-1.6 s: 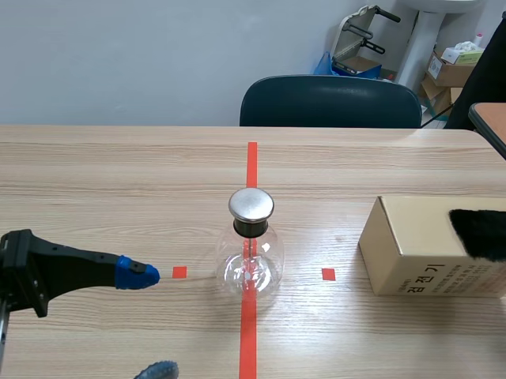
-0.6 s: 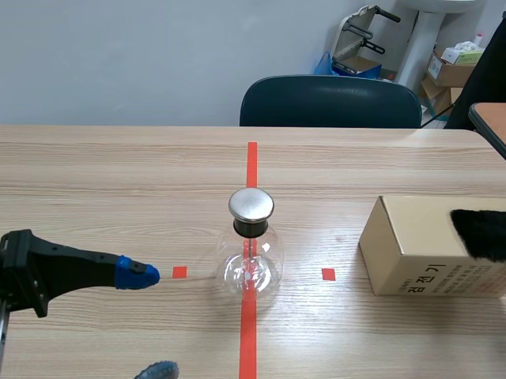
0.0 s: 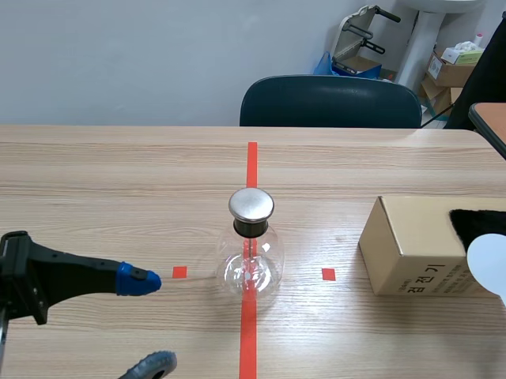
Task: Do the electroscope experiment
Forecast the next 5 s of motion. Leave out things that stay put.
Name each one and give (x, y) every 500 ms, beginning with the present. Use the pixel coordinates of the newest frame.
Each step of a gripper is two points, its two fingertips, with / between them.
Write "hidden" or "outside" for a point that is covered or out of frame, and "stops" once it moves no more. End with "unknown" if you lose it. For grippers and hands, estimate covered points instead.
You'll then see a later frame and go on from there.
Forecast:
white paddle with red-taped handle: (501, 277) (474, 234) (448, 192) (421, 149) (373, 138) (365, 159) (369, 166) (373, 167) stops
robot's left gripper: (159, 284)/(170, 339) (199, 314)/(199, 314) (201, 266)/(201, 266) (207, 257)/(207, 257) (208, 256)/(208, 256) (204, 262)/(204, 262) stops
robot's right gripper: outside outside outside (431, 188)/(432, 187) (375, 175)/(375, 174) (363, 194)/(364, 193) (371, 201)/(371, 199) (375, 200)/(376, 199) stops

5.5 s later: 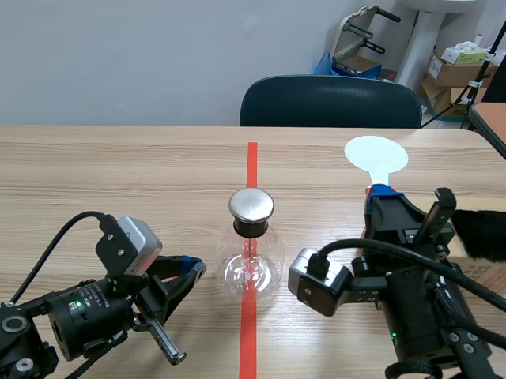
white paddle with red-taped handle: (377, 167) (377, 167) (381, 167) (347, 178) (304, 192) (260, 206) (299, 192) (340, 179) (353, 178) (279, 198) (244, 213)
robot's right gripper: (377, 200)/(377, 199) (377, 200)/(377, 199) (381, 200)/(381, 199) (346, 214)/(347, 213) (289, 232)/(289, 231) (271, 243)/(271, 242) (288, 233)/(288, 232) (372, 211)/(372, 209) (375, 210)/(376, 209) (292, 231)/(292, 230) (261, 250)/(261, 248)

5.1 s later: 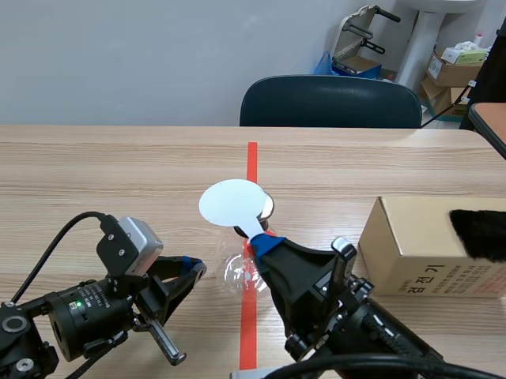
white paddle with red-taped handle: (240, 215) (284, 194) (367, 179) (388, 176) (389, 176) (389, 176) (362, 178) (296, 193) (260, 206) stops
robot's right gripper: (261, 250)/(261, 248) (285, 234)/(285, 233) (378, 210)/(379, 209) (387, 210)/(388, 209) (387, 210)/(387, 209) (387, 210)/(387, 209) (378, 211)/(378, 209) (308, 224)/(309, 223) (276, 242)/(277, 240) stops

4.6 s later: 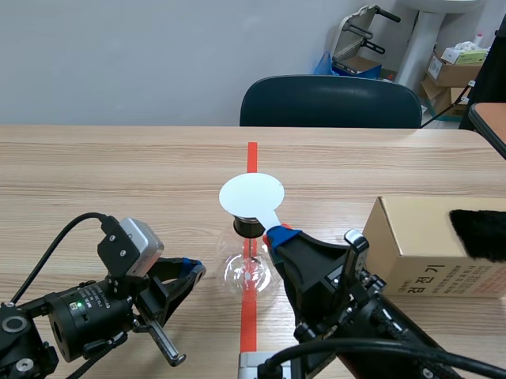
white paddle with red-taped handle: (258, 207) (258, 207) (258, 207) (258, 207) (258, 207) (258, 207) (271, 199) (350, 177) (403, 172) (367, 175) (288, 190)
robot's right gripper: (277, 242)/(277, 240) (276, 242)/(277, 240) (276, 242)/(277, 240) (276, 242)/(277, 240) (276, 242)/(277, 240) (276, 242)/(277, 240) (280, 239)/(280, 238) (352, 209)/(352, 208) (414, 207)/(415, 206) (376, 206)/(377, 205) (299, 225)/(299, 224)

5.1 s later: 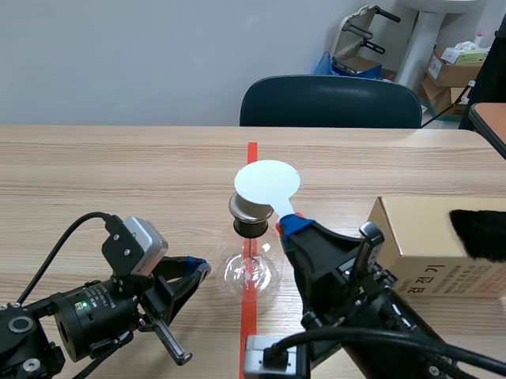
white paddle with red-taped handle: (273, 194) (251, 206) (309, 183) (315, 181) (322, 180) (324, 179) (309, 184) (295, 188) (303, 188) (380, 172) (384, 172)
robot's right gripper: (290, 230)/(290, 229) (271, 241)/(271, 240) (320, 218)/(321, 216) (395, 207)/(395, 206) (388, 207)/(389, 206) (321, 218)/(321, 216) (274, 240)/(274, 239) (273, 241)/(273, 239) (319, 218)/(320, 217) (384, 207)/(385, 206) (384, 207)/(385, 206)

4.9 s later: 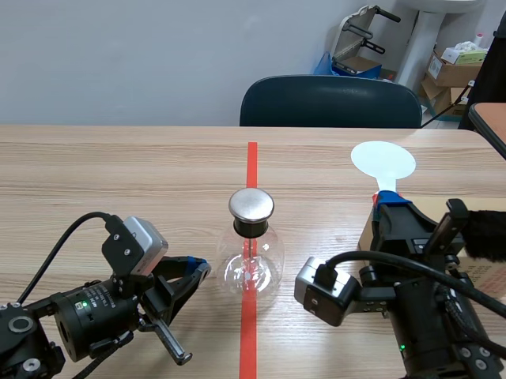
white paddle with red-taped handle: (384, 172) (384, 172) (384, 172) (384, 172) (385, 169) (386, 164) (406, 187) (429, 218) (436, 238) (424, 242) (423, 244)
robot's left gripper: (208, 264)/(208, 264) (208, 264)/(208, 264) (208, 264)/(208, 264) (208, 264)/(208, 264) (208, 264)/(208, 264) (208, 264)/(208, 264) (202, 265)/(202, 265) (175, 282)/(184, 308) (154, 263)/(159, 316) (133, 273)/(133, 331) (110, 277)/(105, 336)
robot's right gripper: (384, 207)/(385, 206) (384, 207)/(385, 206) (384, 207)/(385, 206) (384, 207)/(385, 206) (384, 207)/(385, 206) (386, 203)/(386, 202) (408, 240)/(409, 239) (482, 252)/(483, 251) (456, 273)/(457, 272) (438, 284)/(439, 283) (431, 293)/(447, 273)

